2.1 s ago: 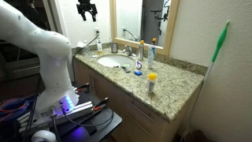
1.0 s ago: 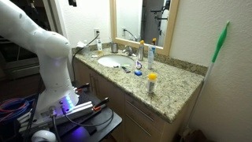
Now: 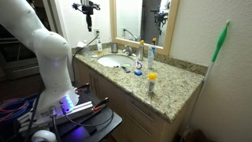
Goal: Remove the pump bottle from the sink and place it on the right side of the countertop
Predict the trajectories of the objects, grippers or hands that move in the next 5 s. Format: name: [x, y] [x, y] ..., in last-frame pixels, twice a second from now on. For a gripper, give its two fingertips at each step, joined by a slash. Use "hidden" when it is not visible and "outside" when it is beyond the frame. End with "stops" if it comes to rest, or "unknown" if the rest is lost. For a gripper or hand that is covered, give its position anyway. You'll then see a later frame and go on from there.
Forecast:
gripper: [91, 31]/[90, 29] [94, 33]/[93, 32] [101, 45]/[100, 44] [102, 43]/[101, 42] [107, 50]/[106, 48] [105, 49]/[105, 47] [104, 50]/[103, 47] [103, 50]/[103, 47] [105, 54]/[105, 51] [105, 58]/[105, 54] [111, 58]/[110, 55]

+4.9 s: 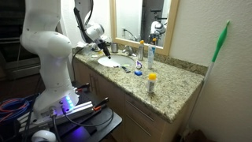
green pump bottle: [124, 67] [124, 67] [124, 67] [124, 67] [124, 67] [124, 67] [124, 67] [124, 67] [122, 63] [119, 58] [116, 55]
gripper: [110, 58]/[109, 55] [112, 59]/[111, 56] [114, 65]/[113, 61] [115, 67]/[115, 63] [115, 68]/[115, 65] [118, 69]/[118, 66] [119, 69]/[119, 67] [119, 69]/[119, 68] [117, 64]/[117, 63] [110, 56]/[110, 55] [108, 51]/[109, 50]

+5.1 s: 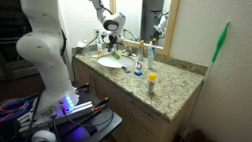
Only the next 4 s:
green pump bottle: [115, 54] [118, 50] [127, 45] [133, 49] [135, 52] [138, 56] stops
gripper: [109, 51]/[109, 50] [114, 44]/[115, 42] [121, 39]/[123, 38] [130, 43]/[132, 41] [131, 45]/[133, 44] [135, 49]/[138, 48] [136, 48]/[139, 48] [137, 49]/[140, 49] [136, 47]/[144, 46]

